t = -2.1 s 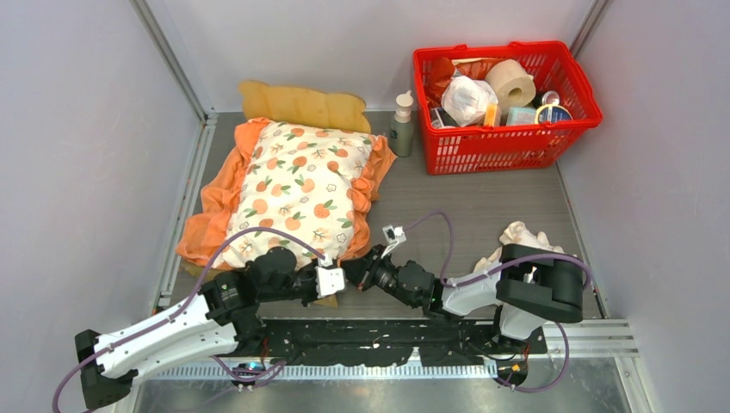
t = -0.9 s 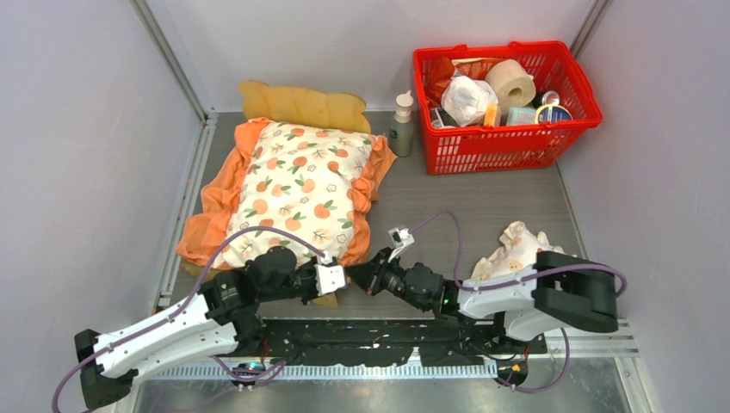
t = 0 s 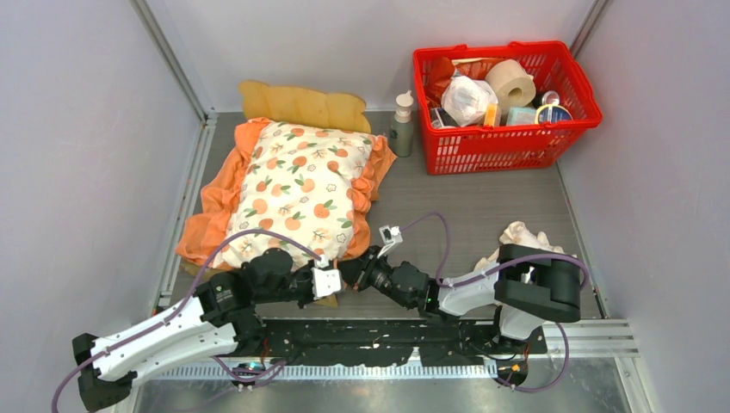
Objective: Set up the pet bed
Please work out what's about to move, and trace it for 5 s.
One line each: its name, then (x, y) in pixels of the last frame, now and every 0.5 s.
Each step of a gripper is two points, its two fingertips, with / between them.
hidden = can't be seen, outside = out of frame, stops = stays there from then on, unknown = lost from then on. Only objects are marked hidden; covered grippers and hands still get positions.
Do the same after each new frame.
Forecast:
robot's right gripper: (331, 265)/(332, 265) (329, 270)/(329, 269) (337, 270)/(337, 270) (333, 269)/(333, 269) (332, 270)/(333, 269) (336, 270)/(336, 270) (331, 272)/(331, 272) (329, 274)/(329, 274) (329, 275)/(331, 275) (340, 278)/(344, 276) (341, 279)/(345, 277)

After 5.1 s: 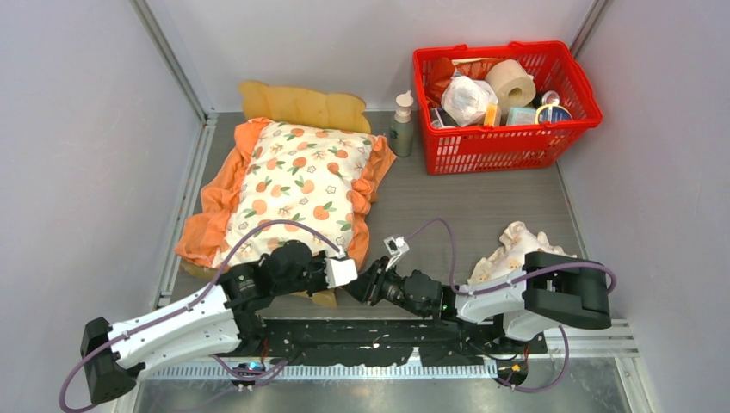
robot's right gripper: (340, 281)/(344, 279) (336, 285)/(339, 284) (335, 282)/(337, 282) (341, 279)/(343, 278) (336, 279)/(339, 279) (333, 283)/(337, 283) (332, 282)/(335, 282) (340, 278)/(344, 278) (351, 267)/(356, 266) (349, 267)/(353, 266) (344, 269)/(348, 269)

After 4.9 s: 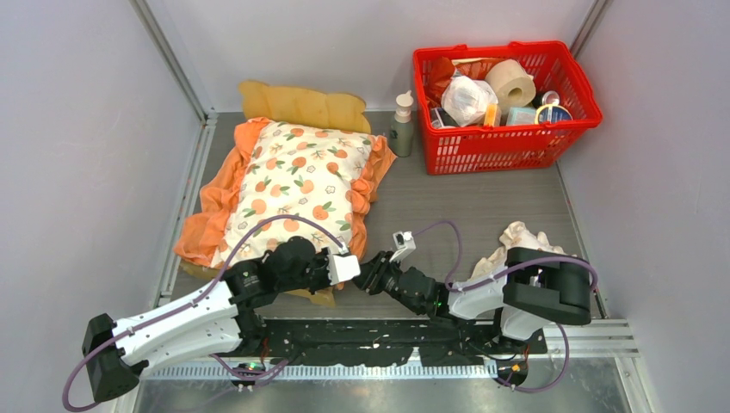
robot's right gripper: (344, 269)/(348, 269) (349, 264)/(354, 264) (348, 272)/(353, 272) (342, 271)/(346, 272) (340, 270)/(341, 271) (341, 268)/(342, 268) (342, 263)/(342, 263) (337, 269)/(337, 269) (339, 268)/(340, 268) (341, 266)/(341, 266) (334, 264)/(334, 264)

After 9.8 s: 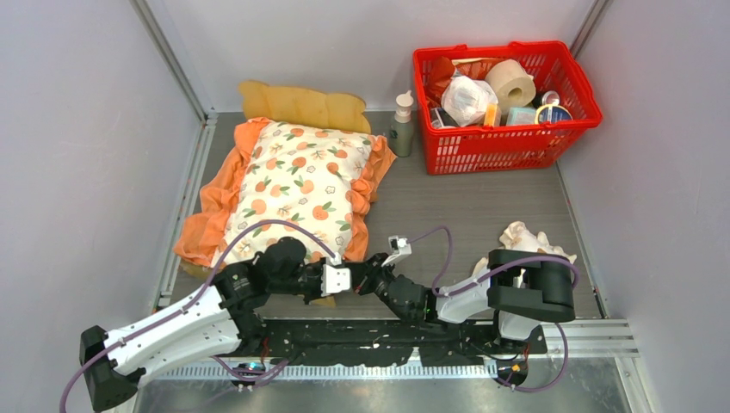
robot's right gripper: (341, 264)/(341, 264) (341, 264)/(341, 264) (337, 267)/(337, 267) (341, 274)/(341, 274) (338, 274)/(338, 273) (336, 268)/(336, 268) (333, 273)/(334, 273) (333, 273)/(334, 273) (333, 279)/(335, 279) (341, 280)/(344, 279) (341, 277)/(343, 276)

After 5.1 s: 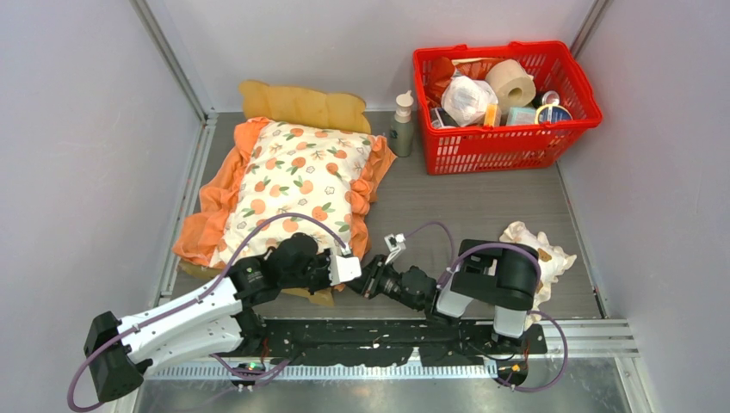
robot's right gripper: (338, 277)/(340, 276) (334, 276)/(334, 276) (332, 276)/(333, 276) (342, 276)/(345, 275) (339, 293)/(343, 282) (331, 299)/(332, 289) (330, 293)/(331, 286) (327, 287)/(327, 283) (324, 285)/(324, 283) (334, 288)/(334, 288) (336, 292)/(336, 292)

